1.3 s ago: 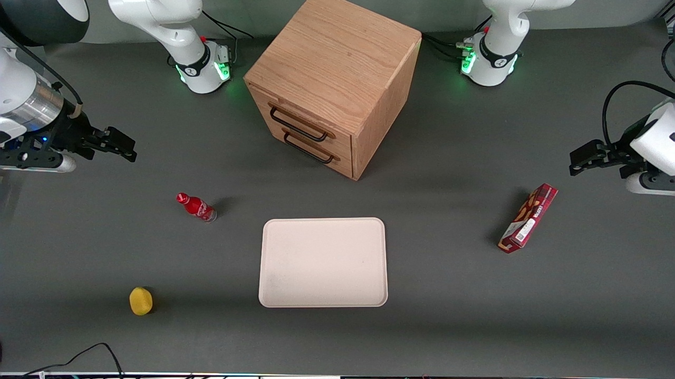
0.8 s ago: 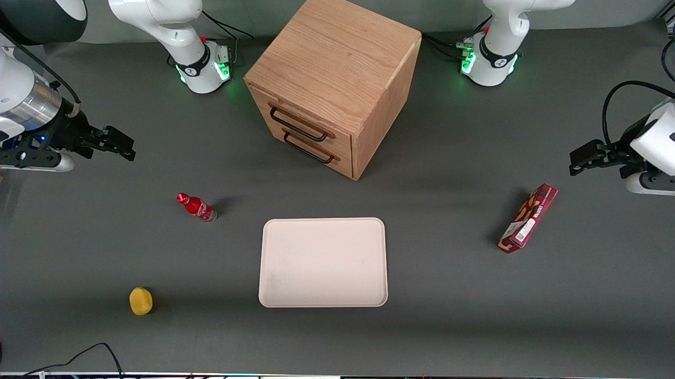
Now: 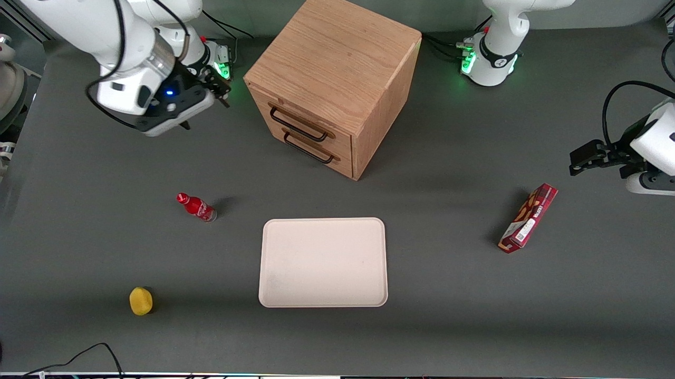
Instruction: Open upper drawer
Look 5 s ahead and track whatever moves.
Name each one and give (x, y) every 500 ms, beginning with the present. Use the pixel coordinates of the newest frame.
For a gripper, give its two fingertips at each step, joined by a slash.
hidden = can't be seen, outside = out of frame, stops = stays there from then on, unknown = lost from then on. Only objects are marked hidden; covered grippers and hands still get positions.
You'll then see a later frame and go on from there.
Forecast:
wooden upper drawer with black handle: (323, 86) (323, 86) (323, 86) (323, 86) (323, 86) (322, 88) (318, 95) (309, 109) (300, 123) (294, 133) (288, 142)
gripper: (188, 126)/(225, 106) (238, 143)/(261, 113) (268, 152)/(286, 122) (275, 154)/(293, 126) (282, 153)/(300, 126) (283, 154)/(300, 127) (278, 162)/(295, 136) (272, 182)/(289, 156) (259, 196)/(276, 170) (251, 206)/(267, 179) (239, 219)/(255, 191)

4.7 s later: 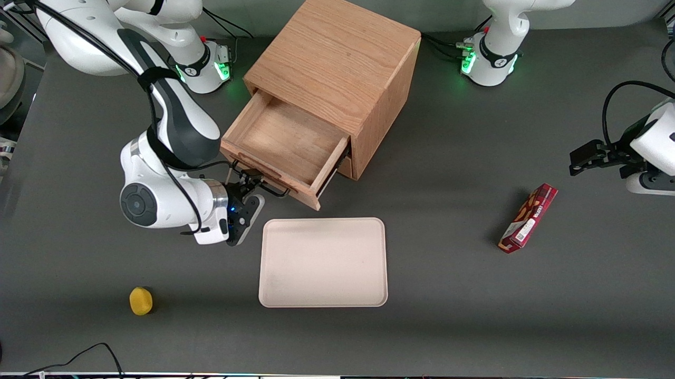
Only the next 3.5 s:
wooden upper drawer with black handle: (292, 136) (286, 146) (283, 151) (280, 156) stops
gripper: (248, 211)/(264, 183) (235, 221)/(251, 193) (227, 227)/(243, 199) (220, 228)/(236, 198) (182, 196)/(210, 166) (147, 147)/(182, 129) (122, 134)/(160, 129) (113, 131)/(150, 130)

